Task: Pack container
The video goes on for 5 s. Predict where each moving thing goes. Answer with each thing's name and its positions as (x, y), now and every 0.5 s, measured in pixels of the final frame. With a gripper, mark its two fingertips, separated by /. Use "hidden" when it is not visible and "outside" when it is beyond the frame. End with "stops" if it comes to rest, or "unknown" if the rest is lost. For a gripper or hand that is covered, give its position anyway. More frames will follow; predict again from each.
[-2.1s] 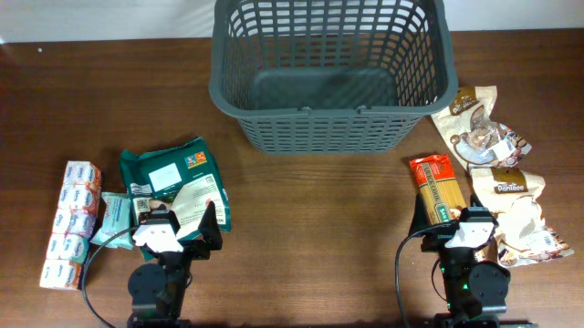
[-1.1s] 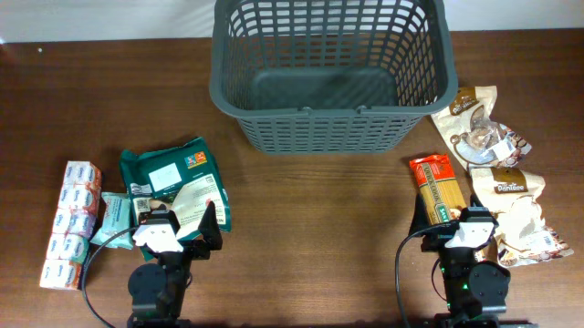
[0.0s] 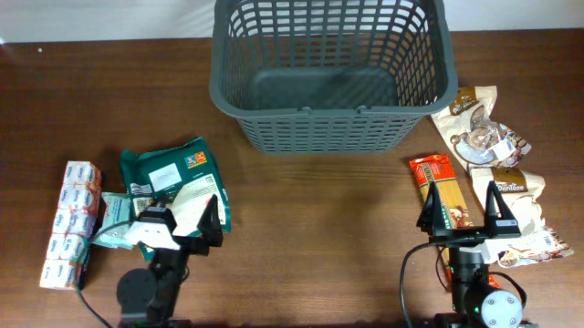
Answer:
robot's left gripper: (168, 195)/(214, 198) (168, 145)/(218, 156) (196, 103)/(250, 123) (184, 123)/(240, 139) (166, 134)/(222, 146) (106, 168)/(166, 164) (128, 169)/(181, 156) (150, 170)/(193, 151) (174, 169)/(213, 151) (192, 172)/(231, 157) (190, 171)/(230, 157)
robot's right gripper: (436, 184)/(489, 183) (426, 195)/(481, 178) (451, 181)/(513, 166) (461, 172)/(524, 173) (485, 172)/(551, 185) (556, 165)/outside (552, 164)/outside (549, 163)/outside stops

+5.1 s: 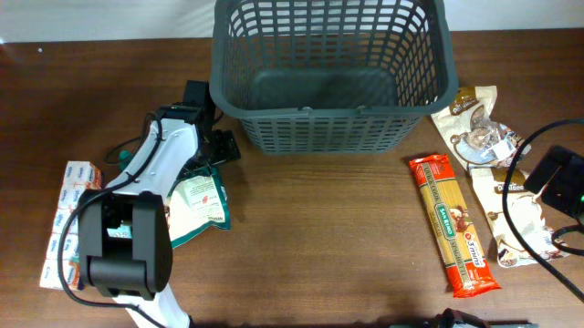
green coffee pouch: (176, 198) (163, 213) (163, 213) (163, 213) (163, 213) (162, 213) (159, 211) (156, 169) (136, 76) (166, 28) (269, 25)
teal wipes packet: (115, 220) (103, 239) (103, 239) (103, 239) (103, 239) (103, 239) (103, 239) (103, 239) hidden hidden (103, 239)
grey plastic basket: (333, 71) (333, 71) (338, 71) (346, 71) stops
robot's left gripper: (190, 172)/(229, 158) (175, 191)/(217, 181) (172, 173)/(216, 166) (170, 177)/(215, 173) (175, 195)/(217, 188) (173, 198)/(213, 191) (185, 191)/(186, 190) (182, 153)/(184, 153) (139, 71)/(140, 70) (154, 0)/(154, 0) outside

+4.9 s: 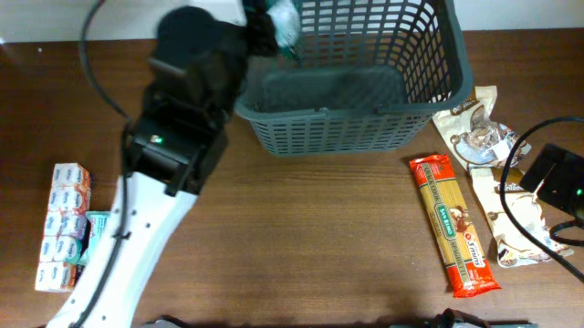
green coffee pouch: (248, 11) (304, 55) (291, 57) (289, 63) (298, 77) (308, 90) (308, 96) stops
grey plastic basket: (346, 71) (345, 72) (343, 73) (341, 72) (339, 71) (337, 70) (335, 72) stops
robot's left gripper: outside (309, 63)/(309, 63) (279, 54)/(279, 54) (284, 46)/(284, 46) (286, 39)/(287, 40) (264, 42)/(298, 71) (254, 66)/(286, 93) outside/(251, 17) (80, 97)/(137, 88) (32, 168)/(85, 155) (35, 186)/(85, 182)
robot's right gripper: (541, 164)/outside (539, 167)/outside (535, 176)/outside (534, 179)/outside (530, 187)/outside (530, 188)/outside (531, 187)/outside stops

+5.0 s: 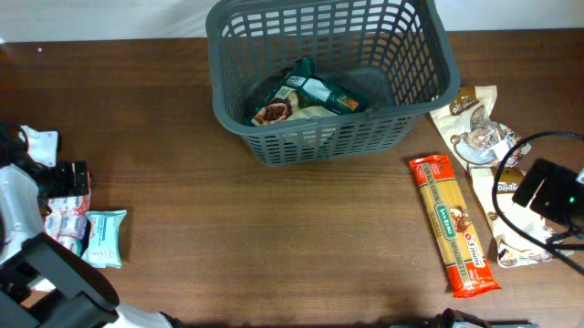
long tissue multipack: (63, 227) (62, 222) (61, 212) (150, 143) (273, 52) (315, 74) (340, 79) stops
robot's left gripper: (36, 188)/(86, 182) (51, 193)/(97, 192) (72, 190)/(77, 190) (52, 13)/(62, 16) outside outside/(341, 51) outside (110, 143)/(150, 139) (64, 186)/(106, 177) (68, 211)/(112, 201) (84, 238)/(127, 224)
robot's right gripper: (530, 184)/outside (527, 181)/outside (527, 182)/outside (526, 183)/outside (524, 187)/outside (524, 188)/outside (523, 187)/outside (523, 182)/outside (514, 177)/(574, 204) (514, 171)/(572, 198) (509, 168)/(566, 193)

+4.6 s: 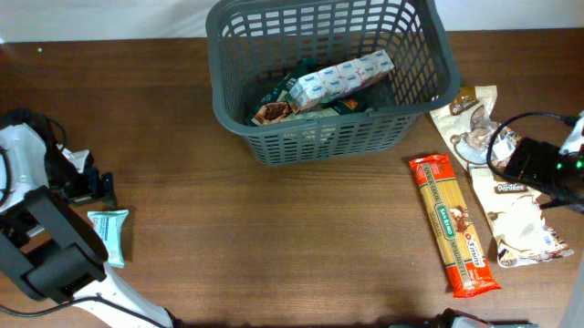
teal wipes packet: (105, 239) (100, 238) (95, 236) (89, 235) hidden hidden hidden (327, 20) (317, 72) (323, 70) (323, 70)
robot's left gripper: (74, 219)/(117, 207) (88, 251)/(130, 238) (79, 248)/(120, 243) (88, 238)/(103, 237) (81, 210)/(83, 210) (52, 31)/(54, 31) outside (329, 5)/(330, 7) (317, 13)/(338, 46) outside/(237, 14) (138, 28)/(182, 42)
robot's right gripper: (513, 170)/(571, 196) (507, 168)/(564, 192) (507, 169)/(563, 193) (506, 170)/(562, 195) (506, 171)/(562, 196) (506, 170)/(562, 194) (505, 173)/(561, 197) (504, 177)/(560, 201) (504, 178)/(561, 203) (526, 163)/outside (503, 174)/(560, 185)

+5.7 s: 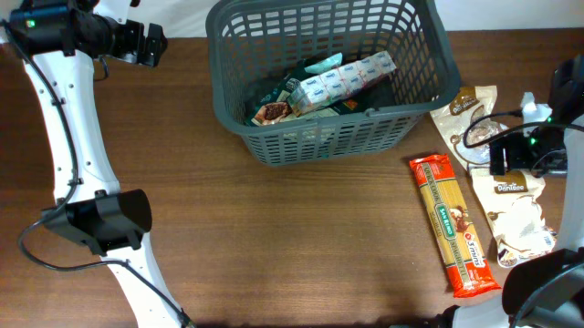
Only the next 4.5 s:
beige and brown snack pouch: (479, 130) (479, 130) (479, 130) (479, 130) (480, 131) (482, 132) (482, 133) (480, 134) (480, 125) (496, 91)
robot's left gripper: (119, 30)/(167, 43) (110, 45)/(159, 57) (110, 51)/(159, 64) (113, 52)/(161, 64) (116, 59)/(164, 65) (117, 61)/(165, 65) (117, 61)/(165, 64) (116, 58)/(164, 63) (115, 55)/(164, 59) (114, 52)/(163, 56)
robot's right gripper: (493, 172)/(547, 174) (501, 162)/(552, 160) (506, 154)/(548, 153) (500, 158)/(536, 145) (492, 155)/(524, 140) (476, 127)/(509, 109) (469, 125)/(501, 106) (464, 135)/(495, 117) (478, 131)/(480, 130) (494, 102)/(497, 101)

